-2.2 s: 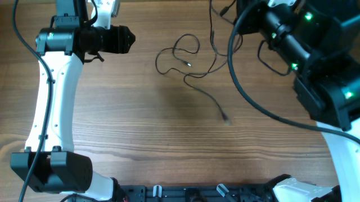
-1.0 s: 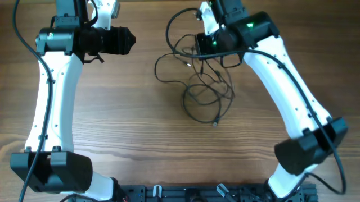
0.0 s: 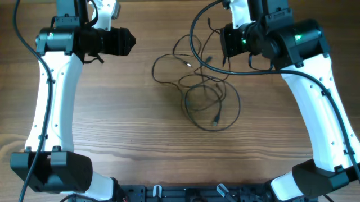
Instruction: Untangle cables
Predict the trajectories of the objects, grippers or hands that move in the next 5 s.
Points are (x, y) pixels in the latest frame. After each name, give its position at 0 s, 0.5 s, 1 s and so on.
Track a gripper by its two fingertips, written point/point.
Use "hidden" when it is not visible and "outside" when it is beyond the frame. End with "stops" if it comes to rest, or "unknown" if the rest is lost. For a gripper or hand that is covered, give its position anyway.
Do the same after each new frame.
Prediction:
thick black USB cable: (214, 93) (213, 83) stops
thin black cable with silver plug: (213, 61) (215, 49) (214, 56) (211, 64) stops
robot's right gripper: (222, 36)/(223, 36) outside (229, 17)/(233, 17) (217, 23)/(234, 21) (228, 42)/(246, 43) (228, 64)/(245, 66) (235, 71)/(251, 74) (242, 74)/(257, 77) (236, 86)/(251, 88) (232, 81)/(246, 83) (233, 85)/(245, 85)

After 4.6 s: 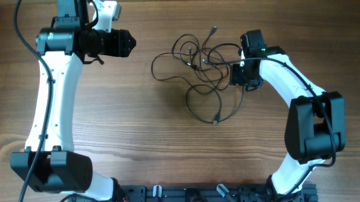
thick black USB cable: (215, 83) (213, 83) (219, 73) (226, 61) (233, 49) (236, 55) (235, 61) (228, 65) (220, 70) (218, 74) (217, 75)
robot's right gripper: (232, 80)/(246, 81) (236, 84)/(241, 85) (235, 61)/(235, 61) (248, 9)/(248, 9) outside (269, 4)/(269, 4) (275, 28)/(275, 28) (255, 53)/(256, 53) (231, 61)/(231, 61) (220, 71)/(220, 71) (217, 70)/(219, 70)

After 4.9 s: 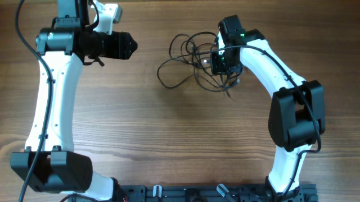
thick black USB cable: (217, 75) (217, 75) (217, 75) (217, 75) (217, 75) (217, 73) (228, 57) (245, 37) (271, 41) (332, 48) (349, 48)
robot's left gripper: (120, 44)/(137, 46) (120, 44)/(137, 46) (121, 43)/(138, 46) (120, 43)/(136, 46) (119, 43)/(136, 47) (119, 43)/(136, 47) (119, 44)/(136, 47) (119, 45)/(136, 48) (119, 45)/(137, 49) (122, 45)/(140, 49) (134, 42)/(151, 48)
robot's right gripper: (216, 71)/(218, 71) (217, 66)/(222, 66) (217, 65)/(223, 65) (215, 67)/(221, 67) (215, 69)/(221, 69) (218, 69)/(219, 69) (234, 25)/(234, 25) (251, 14)/(251, 14) (273, 31)/(273, 31) (351, 30)/(352, 30) outside

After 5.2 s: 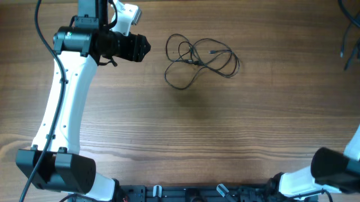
thick black USB cable: (353, 44) hidden (358, 26) (357, 29) (355, 32) (354, 35) (353, 37) (350, 35) (346, 34) (344, 33) (344, 33)
robot's left gripper: (132, 42)/(150, 47) (130, 34)/(150, 39) (146, 35)/(166, 42) (150, 36)/(171, 44) (149, 38)/(170, 44) (151, 39)/(173, 44) (151, 39)/(173, 44) (151, 39)/(173, 44) (153, 41)/(175, 48) (153, 41)/(176, 49) (151, 38)/(178, 48)
robot's right gripper: outside outside outside outside outside outside outside (358, 23)/outside outside outside outside

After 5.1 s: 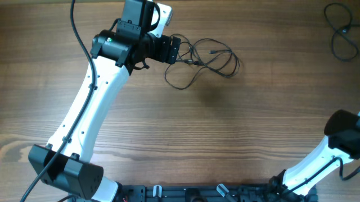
robot's left gripper: (152, 38)/(178, 47) (132, 34)/(159, 40) (119, 32)/(148, 34) (147, 38)/(169, 41) (162, 38)/(178, 42) (174, 42)/(189, 48) (180, 51)/(188, 54) (184, 52)/(186, 52) (172, 24)/(174, 25) (159, 13)/(170, 16) (165, 21)/(179, 26)
robot's right gripper: outside (325, 10)/(354, 31) (250, 16)/(285, 23) (252, 16)/(289, 22) (254, 15)/(290, 21) (254, 15)/(290, 21) (254, 16)/(290, 22) (254, 16)/(290, 22) (256, 15)/(293, 22) (250, 18)/(285, 25) (250, 17)/(285, 24)

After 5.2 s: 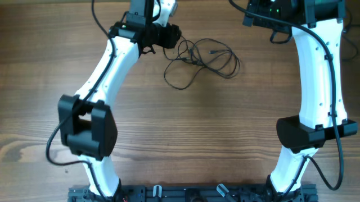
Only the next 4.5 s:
thin black cable: (195, 62) (195, 62) (195, 62) (195, 62) (194, 62) (193, 62) (187, 60) (155, 62) (135, 71) (133, 73)
thin black cable with silver plug: (212, 57) (212, 57) (212, 57) (212, 57) (206, 52) (199, 46) (190, 40) (151, 37) (139, 44) (138, 45)
robot's left gripper: (169, 31)/(181, 36) (174, 46)/(184, 49) (176, 48)/(186, 51) (183, 52)/(189, 54) (185, 52)/(185, 52) (180, 32)/(180, 32) (166, 17)/(166, 17) (120, 1)/(120, 1) (118, 4)/(118, 4) (126, 4)/(126, 4)
robot's right gripper: (250, 17)/(285, 24) (250, 17)/(285, 24) (250, 18)/(285, 25) (250, 18)/(285, 25) (250, 18)/(285, 25) (254, 17)/(289, 24) (260, 12)/(295, 21) (239, 31)/(269, 37) (189, 61)/(214, 57) (181, 70)/(202, 62)

